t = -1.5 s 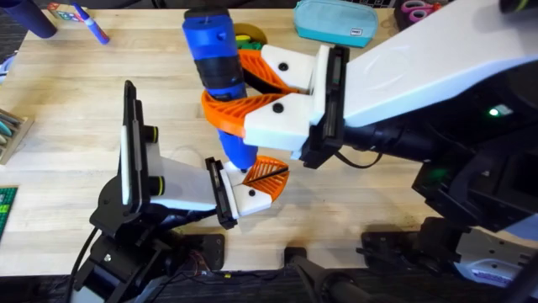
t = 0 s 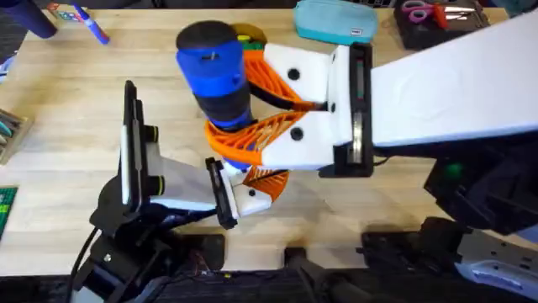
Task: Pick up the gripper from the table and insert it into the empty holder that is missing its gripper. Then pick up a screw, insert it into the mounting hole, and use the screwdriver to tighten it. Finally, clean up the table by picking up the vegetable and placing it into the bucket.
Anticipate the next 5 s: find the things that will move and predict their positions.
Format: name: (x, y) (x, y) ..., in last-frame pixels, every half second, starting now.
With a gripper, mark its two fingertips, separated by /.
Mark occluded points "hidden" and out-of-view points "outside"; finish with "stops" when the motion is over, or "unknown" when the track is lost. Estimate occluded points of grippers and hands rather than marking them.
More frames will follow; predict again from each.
blue electric screwdriver: (223, 95) (228, 80) (225, 80) (224, 81) (224, 81) (224, 82) (223, 83) (223, 83) (223, 85) (224, 74) (229, 47)
robot's right gripper: (212, 99)/(213, 93) (218, 74)/(219, 69) (214, 76)/(216, 71) (214, 76)/(216, 71) (214, 76)/(216, 71) (215, 76)/(216, 72) (213, 78)/(215, 73) (213, 78)/(215, 74) (214, 79)/(215, 74) (211, 67)/(213, 62) (218, 18)/(221, 12)

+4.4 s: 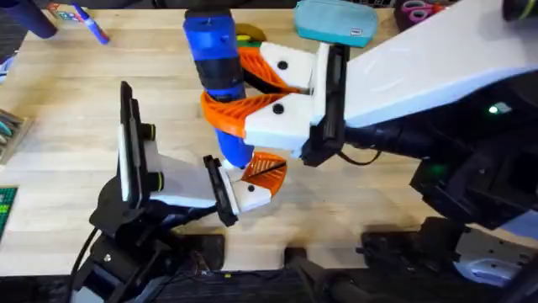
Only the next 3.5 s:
blue electric screwdriver: (222, 86) (231, 44) (225, 61) (221, 81) (218, 93) (218, 93) (218, 94) (245, 39)
robot's right gripper: (213, 77)/(215, 73) (218, 18)/(220, 12) (210, 69)/(212, 64) (210, 91)/(211, 86) (209, 86)/(210, 80) (209, 90)/(211, 84) (209, 92)/(210, 87) (239, 3)/outside

